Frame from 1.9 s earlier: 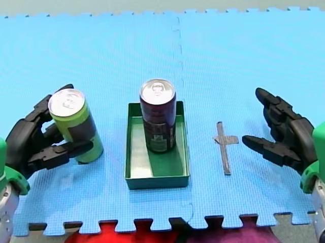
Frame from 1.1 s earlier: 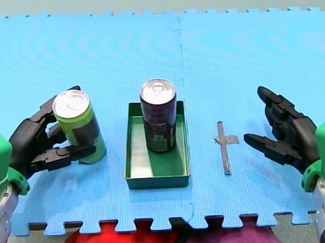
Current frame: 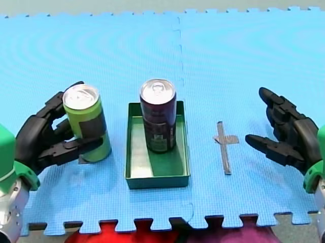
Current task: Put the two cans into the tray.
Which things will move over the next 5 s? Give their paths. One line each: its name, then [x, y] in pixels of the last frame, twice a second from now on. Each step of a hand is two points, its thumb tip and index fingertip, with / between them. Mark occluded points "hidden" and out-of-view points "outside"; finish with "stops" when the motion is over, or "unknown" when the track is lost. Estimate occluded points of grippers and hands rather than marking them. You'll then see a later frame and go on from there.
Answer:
green drink can: [88, 123] [88, 126] [88, 128] [88, 129] [80, 114] [81, 110] [85, 112] [87, 115] [88, 111] [96, 110] [109, 114]
left robot hand: [102, 140]/[83, 83] [110, 145]/[87, 100] [110, 148]/[88, 101] [110, 148]/[86, 102] [105, 134]/[75, 86] [107, 134]/[78, 82] [109, 138]/[87, 83] [109, 143]/[92, 84] [111, 144]/[96, 80] [119, 145]/[105, 79] [131, 147]/[118, 82]
right robot hand: [246, 138]/[261, 89] [247, 137]/[261, 89] [248, 135]/[263, 87] [248, 135]/[263, 87] [248, 136]/[262, 88] [247, 136]/[261, 88] [245, 137]/[259, 88] [244, 137]/[257, 89] [241, 139]/[255, 91] stops

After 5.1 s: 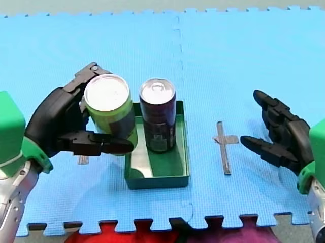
green drink can: [111, 115] [124, 118] [131, 118] [133, 119] [135, 128] [135, 132] [135, 133] [138, 133] [140, 136] [142, 138] [143, 138]
left robot hand: [133, 147]/[120, 82] [144, 149]/[132, 85] [150, 148]/[139, 85] [153, 149]/[141, 85] [154, 161]/[143, 94] [153, 165]/[143, 96] [154, 165]/[143, 97] [156, 164]/[145, 99] [156, 165]/[146, 102] [158, 166]/[148, 104] [160, 167]/[149, 104]

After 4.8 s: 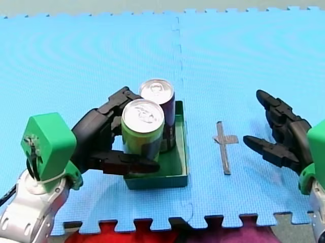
green drink can: [143, 138] [144, 139] [144, 140] [143, 142] [142, 143] [141, 144] [140, 144] [140, 144] [139, 144] [140, 144] [142, 145]
dark purple drink can: [158, 116] [158, 116] [158, 116] [158, 116] [158, 116] [158, 116] [158, 116] [158, 116] [158, 116] [160, 113] [164, 106]
left robot hand: [159, 167]/[149, 104] [160, 168]/[150, 105] [161, 170]/[150, 107] [161, 171]/[148, 110] [161, 172]/[147, 111] [161, 173]/[145, 113] [160, 172]/[145, 113] [159, 172]/[145, 114] [158, 171]/[143, 113] [156, 171]/[147, 112] [153, 170]/[153, 108]

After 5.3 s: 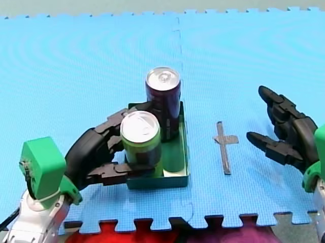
green drink can: [142, 145] [140, 144] [136, 145] [134, 146] [134, 146] [136, 144] [145, 139] stops
left robot hand: [154, 169]/[151, 105] [151, 169]/[150, 104] [144, 167]/[148, 105] [141, 168]/[147, 106] [139, 168]/[147, 106] [137, 166]/[145, 106] [135, 168]/[140, 104] [133, 169]/[136, 102] [114, 171]/[115, 104] [91, 170]/[87, 103] [88, 156]/[64, 91]
right robot hand: [247, 135]/[260, 88] [248, 135]/[261, 87] [248, 134]/[261, 88] [248, 134]/[261, 86] [248, 133]/[260, 86] [246, 133]/[259, 86] [244, 133]/[257, 86] [245, 133]/[258, 86] [247, 135]/[260, 89] [247, 135]/[260, 88] [235, 136]/[247, 87]

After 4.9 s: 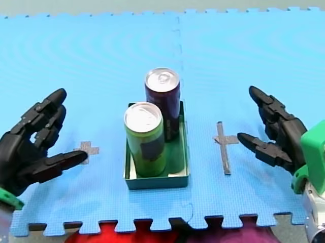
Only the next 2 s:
left robot hand: [87, 154]/[64, 91] [87, 158]/[61, 93] [82, 159]/[57, 96] [77, 160]/[53, 99] [78, 158]/[56, 97]
right robot hand: [238, 136]/[250, 88] [230, 136]/[243, 85] [231, 135]/[244, 83] [233, 133]/[246, 82] [227, 134]/[240, 82]

